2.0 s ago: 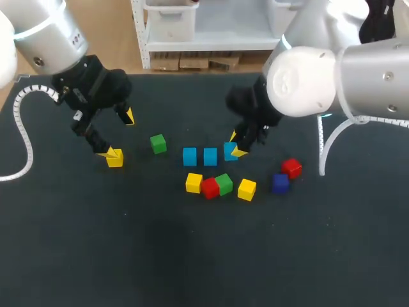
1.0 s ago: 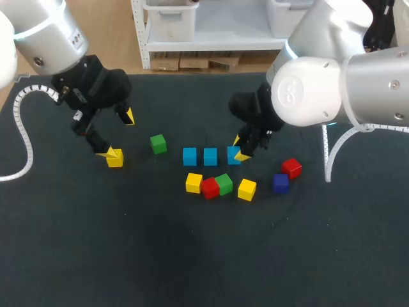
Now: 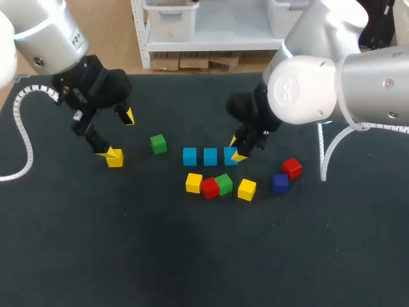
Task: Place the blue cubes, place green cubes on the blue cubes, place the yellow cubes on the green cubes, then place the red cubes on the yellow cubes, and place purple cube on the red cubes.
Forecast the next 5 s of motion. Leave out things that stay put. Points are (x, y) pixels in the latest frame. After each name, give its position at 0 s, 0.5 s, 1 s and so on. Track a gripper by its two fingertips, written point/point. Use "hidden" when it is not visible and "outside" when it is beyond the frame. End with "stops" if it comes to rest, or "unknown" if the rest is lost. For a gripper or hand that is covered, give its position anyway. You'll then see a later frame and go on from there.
robot's right gripper: (235, 159)/(234, 150) (236, 159)/(235, 150) (237, 159)/(236, 150) (242, 166)/(238, 141) (261, 157)/(245, 131) (247, 167)/(228, 139) (235, 189)/(218, 160) (230, 194)/(217, 169) (233, 193)/(221, 173) (229, 189)/(222, 178) (230, 188)/(224, 178)

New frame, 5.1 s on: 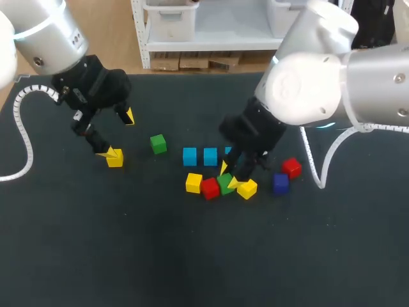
green cube: (226, 184) (231, 161) (228, 145) (224, 146) stops
robot's right gripper: (230, 187)/(225, 177) (235, 164)/(232, 154) (232, 149)/(230, 138) (228, 149)/(226, 139) stops

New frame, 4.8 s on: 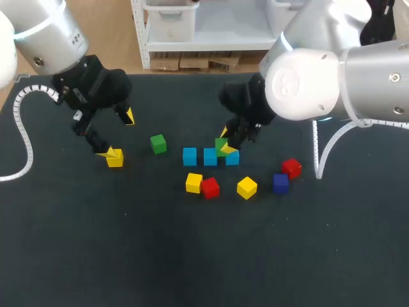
robot's left gripper: (130, 124)/(114, 155) (130, 124)/(114, 155) (130, 124)/(114, 155) (130, 124)/(114, 155) (130, 124)/(114, 155) (130, 124)/(114, 155) (130, 124)/(114, 155) (130, 124)/(114, 155) (137, 132)/(128, 162) (146, 133)/(150, 161) (147, 130)/(154, 156)
robot's right gripper: (225, 150)/(224, 141) (225, 151)/(225, 142) (224, 152)/(223, 141) (226, 158)/(224, 132) (249, 155)/(239, 128) (284, 157)/(274, 129) (304, 170)/(295, 140) stops

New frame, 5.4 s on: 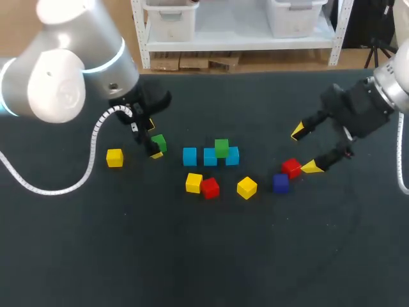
green cube: (158, 144) (160, 143) (162, 141) (169, 141) (187, 146) (197, 146) stops
robot's left gripper: (150, 129)/(158, 155) (152, 136)/(155, 146) (156, 133)/(159, 142) (163, 133)/(165, 143) (180, 138)/(181, 148) (192, 138)/(192, 148) stops

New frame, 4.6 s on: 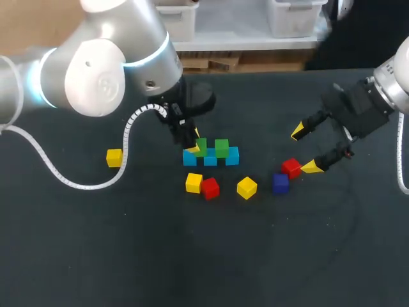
yellow cube: (194, 183) (194, 183) (194, 183) (194, 183) (194, 183) (194, 183) (194, 183) (194, 183) (194, 184) (194, 185) (190, 167)
robot's left gripper: (195, 139)/(195, 149) (195, 140)/(195, 149) (195, 139)/(195, 149) (195, 138)/(195, 150) (194, 130)/(194, 156) (179, 132)/(180, 162) (179, 156)/(176, 188) (188, 169)/(181, 196) (195, 169)/(188, 193) (192, 177)/(190, 187) (189, 164)/(188, 175)

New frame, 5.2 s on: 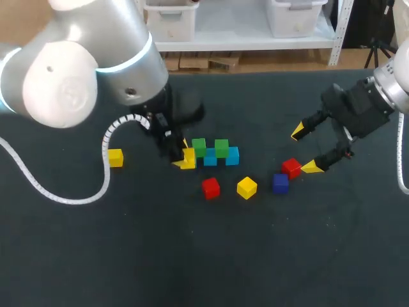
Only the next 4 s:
yellow cube: (187, 159) (195, 140) (206, 133) (209, 137) stops
robot's left gripper: (184, 151)/(183, 162) (187, 128)/(186, 139) (203, 125)/(203, 136) (208, 131)/(207, 142) stops

